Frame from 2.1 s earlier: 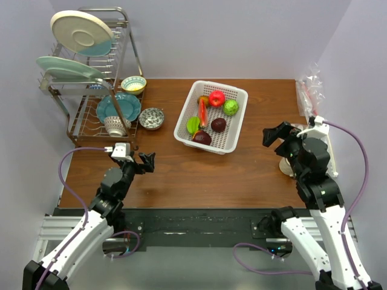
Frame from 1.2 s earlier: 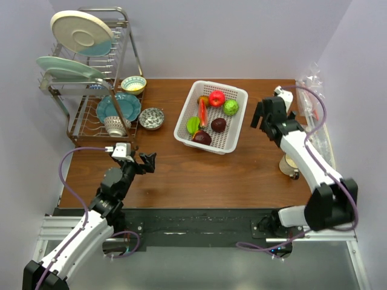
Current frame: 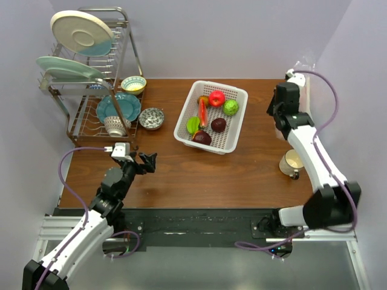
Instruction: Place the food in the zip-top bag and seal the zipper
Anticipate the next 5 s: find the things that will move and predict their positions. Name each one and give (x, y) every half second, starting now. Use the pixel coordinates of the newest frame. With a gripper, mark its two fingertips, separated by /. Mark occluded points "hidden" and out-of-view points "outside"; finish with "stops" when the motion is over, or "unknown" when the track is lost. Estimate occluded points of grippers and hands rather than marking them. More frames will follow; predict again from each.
clear polka-dot zip-top bag: (294, 114) (208, 107) (189, 170) (186, 178) (186, 178) (186, 178) (190, 178) (199, 171) (208, 173) stops
clear bag with orange zipper: (303, 82) (292, 85) (290, 88) stops
robot's left gripper: (136, 152)/(155, 153) (145, 143)/(161, 144) (146, 144)/(162, 146) (142, 153)/(160, 152) (119, 133)/(138, 128) (102, 128)/(123, 123) (106, 132)/(127, 127) (134, 142)/(153, 141) (165, 157)/(177, 156) (174, 172)/(181, 169) (182, 171)/(186, 170)
robot's right gripper: (276, 105)/(276, 105) (223, 102)/(223, 102) (232, 149)/(247, 153) (213, 157)/(225, 153) (171, 188)/(184, 179) (156, 188)/(170, 179) (171, 187)/(171, 187) (187, 168)/(187, 168) (194, 172)/(194, 172) stops

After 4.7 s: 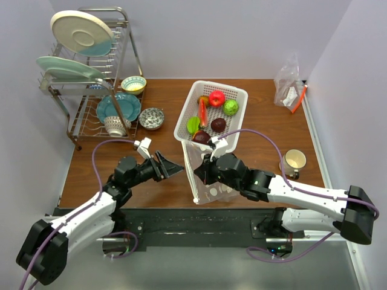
clear polka-dot zip-top bag: (209, 173) (209, 173) (206, 172) (185, 157) (160, 152) (160, 168) (161, 168) (161, 169) (160, 169) (157, 168) (155, 166)
robot's left gripper: (177, 170)/(183, 168) (185, 172)/(187, 171) (187, 170)/(187, 170) (179, 148)/(179, 148) (161, 148)/(161, 148) (171, 169)/(171, 169) (175, 166)/(175, 166) (174, 168)/(174, 168) (173, 168)/(173, 168) (170, 160)/(170, 160) (154, 154)/(154, 154)
robot's right gripper: (194, 171)/(194, 171) (194, 171)/(194, 171) (194, 172)/(194, 172) (182, 176)/(196, 170) (179, 174)/(193, 168) (186, 177)/(198, 173) (177, 173)/(188, 170) (174, 166)/(185, 164) (180, 166)/(186, 166) (178, 166)/(178, 166) (181, 167)/(181, 167)

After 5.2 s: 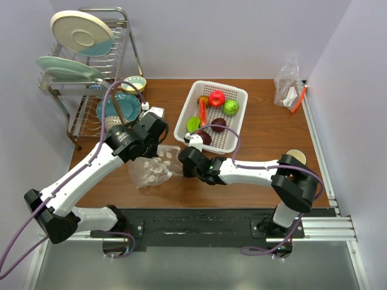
clear polka-dot zip-top bag: (154, 166) (156, 164) (155, 170) (154, 173) (157, 174) (160, 172) (165, 161) (161, 170) stops
robot's left gripper: (150, 150)/(150, 150) (144, 148)/(144, 148) (154, 148)/(166, 151) (161, 154)/(174, 158) (160, 158)/(172, 161) (164, 162)/(176, 165) (166, 168)/(168, 169) (158, 159)/(169, 162) (162, 158)/(176, 160) (165, 162)/(171, 163) (160, 157)/(160, 157)
robot's right gripper: (184, 168)/(184, 168) (185, 164)/(185, 164) (176, 165)/(176, 165) (173, 161)/(173, 161) (178, 164)/(178, 164) (180, 162)/(180, 162) (180, 155)/(180, 155) (179, 161)/(179, 161) (179, 161)/(179, 161) (179, 160)/(179, 160) (183, 163)/(183, 163)

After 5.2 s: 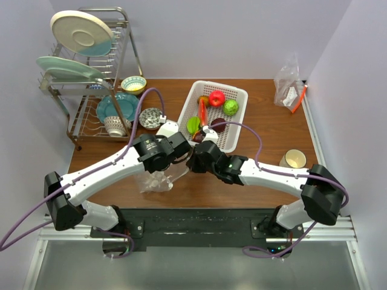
dark red apple with yellow patch: (201, 138) hidden hidden hidden (203, 138) (203, 138) (205, 137) (205, 136) (206, 129) (194, 141) (182, 154)
bright red apple: (216, 98) (216, 98) (216, 98) (216, 98) (216, 101) (215, 105) (214, 111) stops
robot's left gripper: (152, 158)/(152, 158) (146, 156)/(146, 156) (156, 153)/(156, 153) (157, 152)/(157, 152) (158, 152)/(158, 152) (159, 151)/(159, 151) (158, 152)/(158, 152) (158, 152)/(158, 152) (157, 152)/(157, 152) (159, 150)/(159, 150) (161, 152)/(161, 152)
robot's right gripper: (187, 164)/(187, 164) (186, 165)/(191, 164) (180, 146)/(187, 144) (190, 133)/(208, 130) (193, 137)/(209, 135) (199, 131)/(210, 130) (194, 132)/(214, 129) (197, 140)/(215, 137) (200, 133)/(217, 130) (192, 149)/(203, 144) (176, 164)/(184, 158)

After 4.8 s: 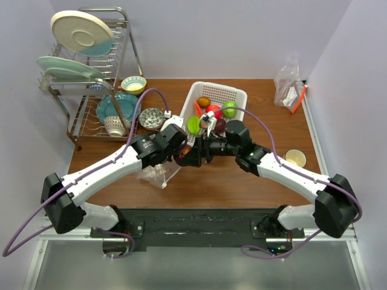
clear polka-dot zip-top bag: (161, 163) (163, 159) (168, 158) (170, 160) (167, 159) (167, 157) (166, 157) stops
dark red apple with yellow patch: (183, 155) (179, 154) (178, 154) (169, 155) (161, 158) (161, 157) (160, 157) hidden hidden hidden hidden
watermelon slice: (201, 114) (201, 114) (201, 114) (201, 114) (201, 114) (201, 114) (201, 114) (201, 114) (202, 113) (203, 106) (199, 117)
robot's left gripper: (163, 151)/(163, 151) (168, 148)/(168, 148) (171, 148)/(171, 148) (170, 149)/(170, 149) (166, 149)/(166, 149) (160, 150)/(160, 150) stops
robot's right gripper: (179, 162)/(187, 156) (173, 162)/(181, 157) (174, 157)/(185, 152) (187, 147)/(203, 141) (190, 143)/(206, 138) (190, 131)/(206, 127) (200, 118)/(214, 115) (206, 119)/(218, 117) (204, 124)/(212, 122) (206, 121)/(209, 121) (203, 133)/(206, 132)

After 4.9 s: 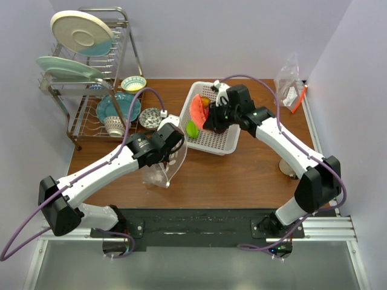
watermelon slice: (200, 113) (197, 143) (190, 154) (185, 149) (169, 160) (164, 159) (164, 158) (166, 156) (162, 156) stops
robot's left gripper: (160, 152)/(160, 152) (162, 152)/(162, 152) (166, 152)/(166, 152) (170, 148)/(170, 148) (173, 148)/(173, 148) (163, 147)/(163, 147) (159, 146)/(159, 146) (156, 146)/(156, 146) (153, 146)/(153, 146) stops
robot's right gripper: (204, 127)/(207, 126) (203, 156)/(206, 155) (197, 165)/(199, 165) (189, 159)/(191, 160) (178, 153)/(189, 157) (201, 129)/(212, 129) (205, 124)/(219, 126) (196, 129)/(209, 132) (189, 128)/(201, 130) (188, 119)/(201, 122) (187, 127)/(191, 129)

